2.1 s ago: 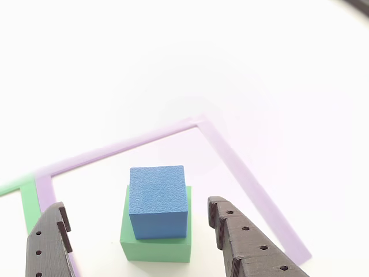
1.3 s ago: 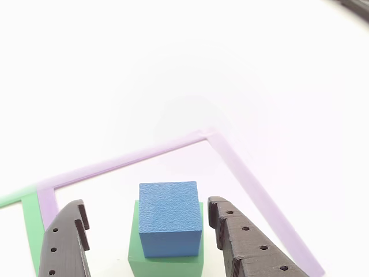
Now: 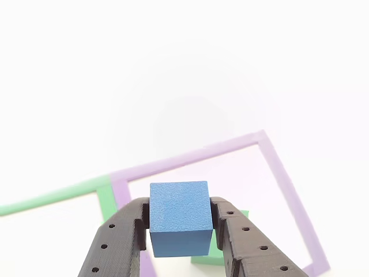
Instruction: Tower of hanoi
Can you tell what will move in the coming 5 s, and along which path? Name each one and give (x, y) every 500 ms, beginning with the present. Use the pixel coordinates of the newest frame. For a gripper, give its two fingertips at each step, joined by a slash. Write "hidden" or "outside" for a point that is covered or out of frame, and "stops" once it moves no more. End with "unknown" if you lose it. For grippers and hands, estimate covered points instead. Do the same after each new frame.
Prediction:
blue cube: (180, 219) (180, 219) (180, 219) (180, 219) (180, 219) (180, 219) (180, 219) (180, 219) (166, 220) (159, 243) (109, 175)
green cube: (220, 237) (239, 117) (278, 123) (318, 180) (360, 220) (368, 223) (368, 222) (368, 222) (368, 212) (330, 233) (232, 155)
robot gripper: (148, 198)/(211, 197) (148, 198)/(211, 197) (148, 198)/(211, 197) (148, 198)/(211, 197) (148, 198)/(211, 197) (148, 198)/(211, 197) (148, 198)/(211, 197) (148, 198)/(211, 197) (114, 198)/(210, 197) (135, 197)/(210, 197) (178, 200)/(210, 197)

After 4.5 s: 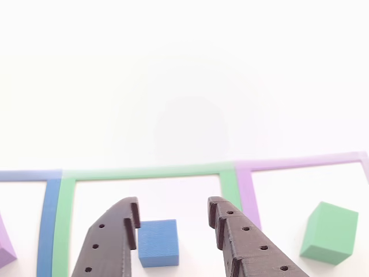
blue cube: (159, 243) (109, 175) (92, 147) (49, 181) (1, 251) hidden hidden hidden hidden (0, 274) (41, 229)
green cube: (330, 233) (232, 155) (192, 120) (164, 137) (145, 198) (148, 190) (146, 194) (150, 198) (158, 202) (166, 205) (169, 207)
robot gripper: (135, 197)/(210, 197) (178, 200)/(210, 197) (157, 200)/(210, 197) (70, 201)/(210, 197) (52, 204)/(210, 197) (52, 204)/(210, 197) (52, 204)/(210, 197) (66, 203)/(211, 197) (90, 201)/(212, 197) (114, 198)/(212, 197) (124, 197)/(213, 197)

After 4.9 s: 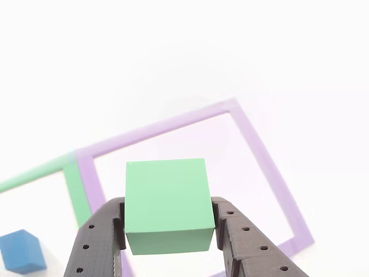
blue cube: (22, 252) (116, 137) (206, 130) (257, 194) (309, 249) (343, 276) hidden hidden hidden hidden hidden
green cube: (169, 207) (169, 207) (169, 207) (169, 207) (169, 207) (169, 207) (169, 207) (169, 207) (167, 208) (150, 223) (111, 276)
robot gripper: (124, 197)/(213, 197) (124, 197)/(213, 197) (124, 197)/(213, 197) (124, 197)/(213, 197) (124, 197)/(213, 197) (124, 197)/(213, 197) (124, 197)/(213, 197) (124, 197)/(213, 197) (116, 198)/(212, 197) (88, 199)/(210, 197) (101, 199)/(210, 197)

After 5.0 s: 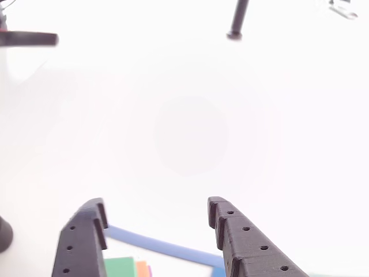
blue cube: hidden (182, 172) (163, 148) (134, 153) (112, 204) (123, 224) (129, 233) (159, 234) (175, 231) (179, 227) (180, 226)
green cube: (111, 276) (33, 165) (36, 151) (7, 155) hidden hidden hidden hidden hidden hidden hidden
robot gripper: (101, 199)/(210, 197) (178, 200)/(210, 197) (174, 199)/(210, 197) (93, 199)/(210, 197) (70, 201)/(210, 197) (66, 202)/(210, 197) (65, 202)/(210, 197) (65, 202)/(210, 197) (86, 201)/(210, 197) (123, 198)/(210, 197) (144, 198)/(211, 197)

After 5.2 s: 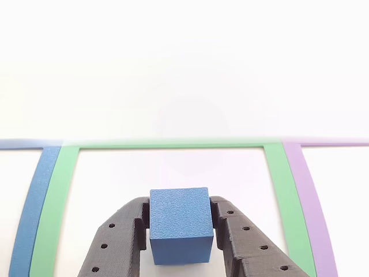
green cube: hidden hidden (42, 236) (147, 167) (161, 170) (161, 199) (161, 229) (164, 250) (173, 256) (177, 257) (176, 258)
robot gripper: (148, 198)/(211, 197) (148, 198)/(211, 197) (148, 198)/(211, 197) (148, 198)/(211, 197) (148, 198)/(211, 197) (148, 198)/(211, 197) (148, 198)/(211, 197) (148, 198)/(211, 197) (148, 198)/(211, 197) (148, 198)/(211, 197) (105, 198)/(211, 197)

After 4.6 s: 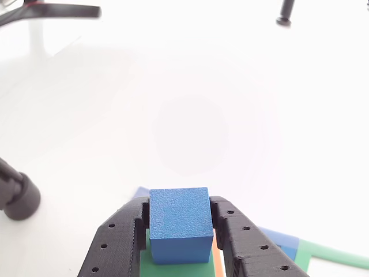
blue cube: (180, 226) (180, 227) hidden (163, 254) (125, 195) (89, 156) (63, 198) (36, 240) (20, 265) hidden hidden
green cube: (177, 257) (176, 259) hidden (162, 268) (127, 209) (96, 168) (76, 204) (56, 239) (43, 267) (43, 276) (46, 276)
robot gripper: (148, 198)/(211, 197) (94, 199)/(210, 197) (92, 199)/(210, 197) (178, 200)/(210, 197) stops

